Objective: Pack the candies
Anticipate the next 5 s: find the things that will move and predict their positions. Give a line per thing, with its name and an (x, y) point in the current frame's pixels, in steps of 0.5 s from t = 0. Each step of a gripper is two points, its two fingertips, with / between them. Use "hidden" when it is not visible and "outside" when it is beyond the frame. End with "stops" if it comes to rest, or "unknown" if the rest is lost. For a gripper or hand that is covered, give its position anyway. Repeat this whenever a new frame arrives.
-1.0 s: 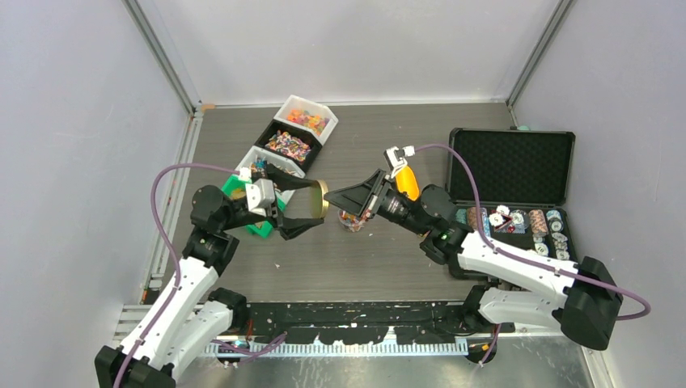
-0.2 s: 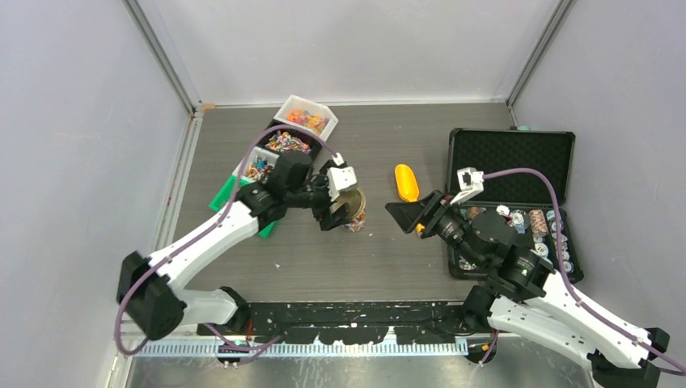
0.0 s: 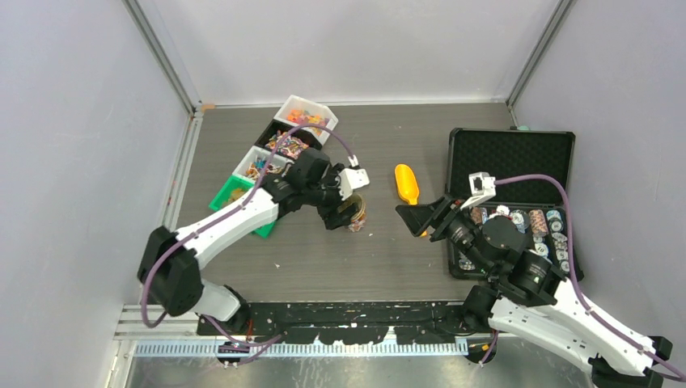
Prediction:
robot's left gripper: (342, 196)/(351, 222) (348, 198)/(356, 222) (347, 198)/(357, 225) (346, 199)/(357, 226) (324, 172)/(350, 193) (315, 190)/(333, 191) (331, 210)/(341, 209) (335, 214)/(343, 213) (339, 216)/(346, 215) (343, 215)/(349, 214) (346, 215)/(350, 214)
robot's right gripper: (396, 206)/(413, 205) (409, 206)/(427, 204) (412, 206)/(431, 204) (411, 207)/(431, 205) (397, 204)/(417, 206) (373, 205)/(385, 207) (364, 211)/(371, 212) (362, 215)/(368, 216) (363, 216)/(368, 217) (369, 201)/(374, 203) (365, 206)/(367, 206)

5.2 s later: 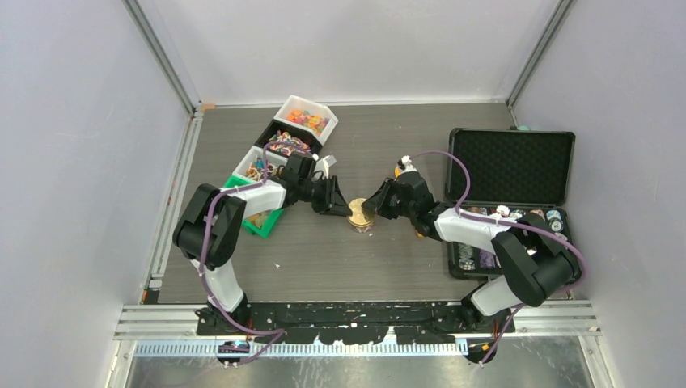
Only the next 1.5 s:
robot's left gripper: (347, 215)/(351, 214) (344, 216)/(352, 214) (312, 165)/(338, 170) (272, 185)/(303, 193)
robot's right gripper: (365, 205)/(366, 206) (368, 205)/(380, 209) (392, 172)/(415, 174) (420, 184)/(443, 187)

